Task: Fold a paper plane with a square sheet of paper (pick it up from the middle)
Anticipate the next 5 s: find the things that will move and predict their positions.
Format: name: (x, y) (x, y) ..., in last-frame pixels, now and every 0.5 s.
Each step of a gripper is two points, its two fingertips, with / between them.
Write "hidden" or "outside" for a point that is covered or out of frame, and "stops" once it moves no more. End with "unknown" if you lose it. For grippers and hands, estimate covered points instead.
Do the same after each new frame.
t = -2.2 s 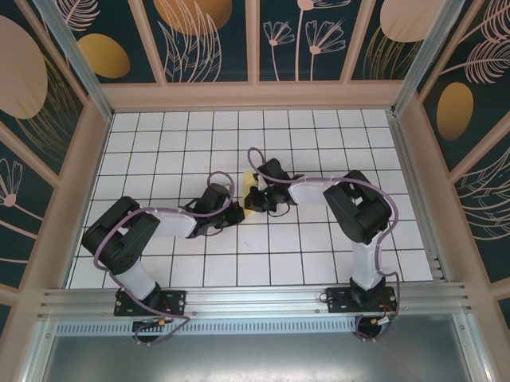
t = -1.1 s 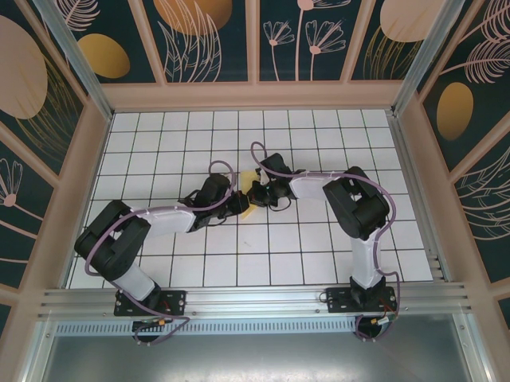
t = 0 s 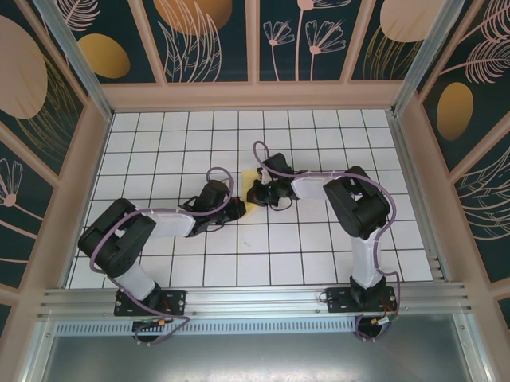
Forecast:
robot's left gripper: (244, 208)/(245, 208) (245, 209)/(246, 208) (244, 212)/(245, 212) (244, 213)/(244, 212) (242, 215)/(243, 215) (224, 192)/(239, 188) (210, 190)/(232, 183) (210, 192)/(233, 185) (211, 193)/(233, 185) (213, 196)/(234, 188) (228, 193)/(242, 186)
robot's right gripper: (248, 201)/(248, 201) (248, 200)/(248, 200) (248, 195)/(249, 195) (257, 181)/(258, 181) (269, 165)/(270, 165) (264, 173)/(272, 176) (254, 177)/(262, 180) (254, 177)/(263, 181) (248, 178)/(256, 181) (248, 182)/(248, 183) (250, 159)/(250, 160)

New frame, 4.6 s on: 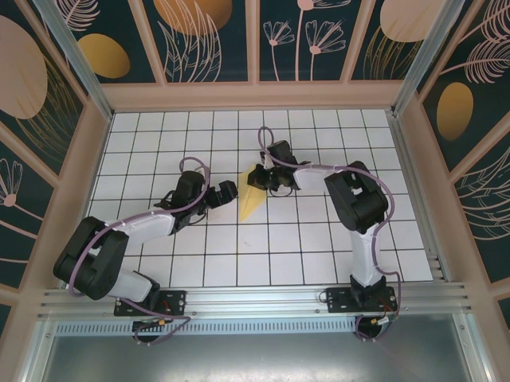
yellow folded paper: (252, 190) (248, 181) (245, 173) (241, 164) hidden hidden hidden hidden (218, 191) (218, 193) (229, 199)
robot's left gripper: (213, 197)/(234, 188) (230, 192)/(243, 185) (235, 185)/(244, 178) (238, 178)/(241, 176) (237, 178)/(238, 177) (202, 174)/(205, 174) (207, 192)/(212, 192) (214, 192)/(233, 193) (181, 187)/(205, 179) (169, 195)/(191, 181) (173, 195)/(195, 181)
robot's right gripper: (248, 182)/(248, 182) (248, 157)/(248, 157) (243, 152)/(243, 153) (242, 154)/(242, 154) (249, 154)/(253, 159) (277, 163)/(290, 170) (293, 165)/(306, 173) (294, 167)/(307, 176) (236, 174)/(244, 176) (211, 191)/(218, 191) (227, 206)/(233, 203)

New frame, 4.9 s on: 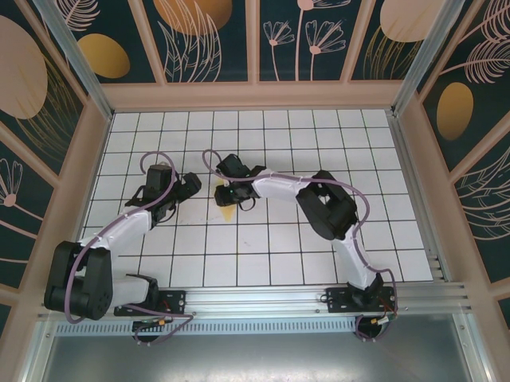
yellow folded paper: (226, 198) (243, 201) (247, 202) (246, 202) (245, 200) stops
robot's left gripper: (173, 195)/(194, 182) (177, 194)/(199, 181) (184, 195)/(204, 184) (187, 196)/(206, 185) (211, 200)/(224, 192) (224, 204)/(231, 199) (224, 204)/(230, 199) (224, 206)/(231, 201) (230, 205)/(236, 201) stops
robot's right gripper: (220, 200)/(227, 199) (239, 197)/(249, 192) (251, 186)/(255, 187) (256, 185)/(258, 186) (252, 185)/(253, 185) (252, 184)/(253, 184) (245, 174)/(249, 174) (250, 184)/(253, 184) stops

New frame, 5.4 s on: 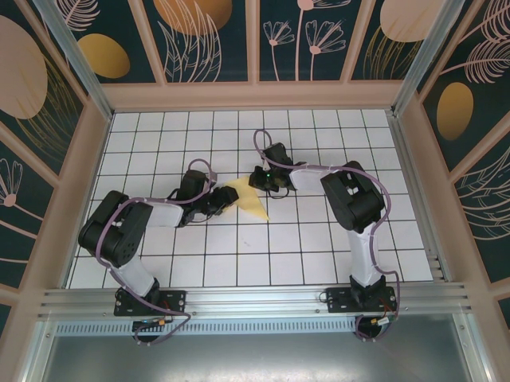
yellow folded paper: (244, 196) (243, 196) (243, 197) (243, 197) (243, 196) (242, 193) (241, 191) (240, 190) (239, 187) (237, 186) (241, 188)
robot's left gripper: (233, 203)/(239, 197) (231, 205)/(238, 198) (233, 205)/(239, 198) (235, 202)/(239, 198) (234, 201)/(234, 201) (235, 193)/(235, 193) (235, 193)/(236, 193) (235, 193)/(236, 192) (235, 193)/(237, 190) (224, 192)/(235, 181) (220, 192)/(233, 182)
robot's right gripper: (251, 183)/(253, 183) (251, 183)/(253, 183) (251, 183)/(253, 183) (251, 182)/(254, 183) (258, 172)/(267, 172) (249, 202)/(255, 197) (241, 210)/(246, 205) (240, 203)/(245, 199) (242, 200)/(243, 200) (246, 192)/(246, 192) (246, 193)/(246, 192)

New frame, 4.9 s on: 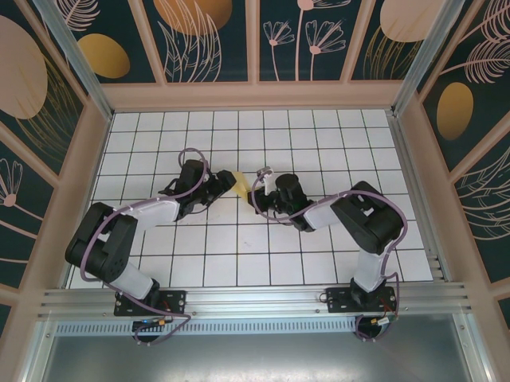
robot's left gripper: (220, 191)/(233, 180) (225, 188)/(235, 181) (230, 190)/(238, 185) (231, 187)/(239, 184) (230, 189)/(237, 186) (231, 186)/(237, 184) stops

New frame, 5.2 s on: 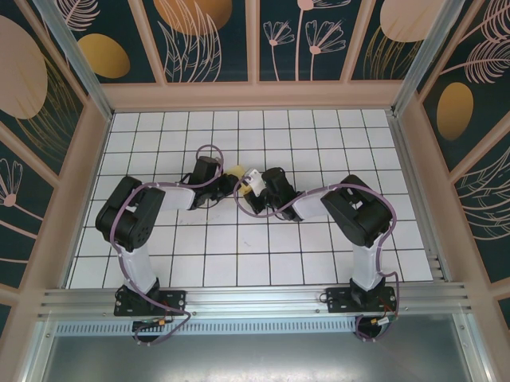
yellow folded paper: (240, 181) (241, 183) (243, 184) (245, 185) (246, 185) (248, 183) (252, 182) stops
robot's left gripper: (234, 187)/(239, 184) (232, 178)/(238, 174) (232, 179)/(238, 176) (234, 182)/(240, 179) (236, 184)/(241, 182) (238, 185)/(243, 183) (241, 183)/(245, 181) (243, 179)/(247, 177) stops
robot's right gripper: (246, 194)/(246, 194) (247, 189)/(248, 189) (246, 190)/(247, 190) (250, 189)/(250, 189) (251, 193)/(251, 193) (252, 191)/(252, 192) (257, 190)/(257, 191) (257, 190)/(257, 191) (256, 189)/(257, 190) (256, 184)/(262, 187) (253, 187)/(261, 184)

